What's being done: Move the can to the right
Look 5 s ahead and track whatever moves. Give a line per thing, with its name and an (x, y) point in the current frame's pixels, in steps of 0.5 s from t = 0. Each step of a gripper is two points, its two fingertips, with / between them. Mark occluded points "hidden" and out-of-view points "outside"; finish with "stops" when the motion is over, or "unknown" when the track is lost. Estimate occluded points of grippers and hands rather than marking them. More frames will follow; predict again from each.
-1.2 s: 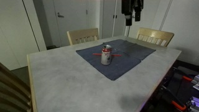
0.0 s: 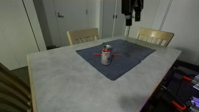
gripper: (136, 21)/(129, 24) (136, 21)/(129, 25) (133, 16)/(126, 21) (122, 15)/(117, 19) (110, 27)/(104, 29) (108, 36)/(102, 37) (109, 42)/(103, 45) (110, 45)/(103, 48) (111, 49)/(104, 52) stops

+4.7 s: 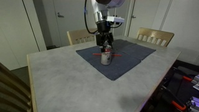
silver and red soda can: (106, 55) (106, 55) (106, 55) (106, 55) (106, 55) (108, 51) (114, 44) (125, 42) (131, 45) (135, 46) (136, 46)
gripper: (111, 49)/(104, 52) (110, 49)/(104, 51) (110, 48)/(104, 50) (109, 46)/(105, 48) (109, 46)/(105, 48) (110, 42)/(105, 44) (116, 35)/(112, 37) (128, 34)/(124, 35) (136, 37)/(130, 39) (140, 39)/(135, 39) (141, 40)/(136, 40)

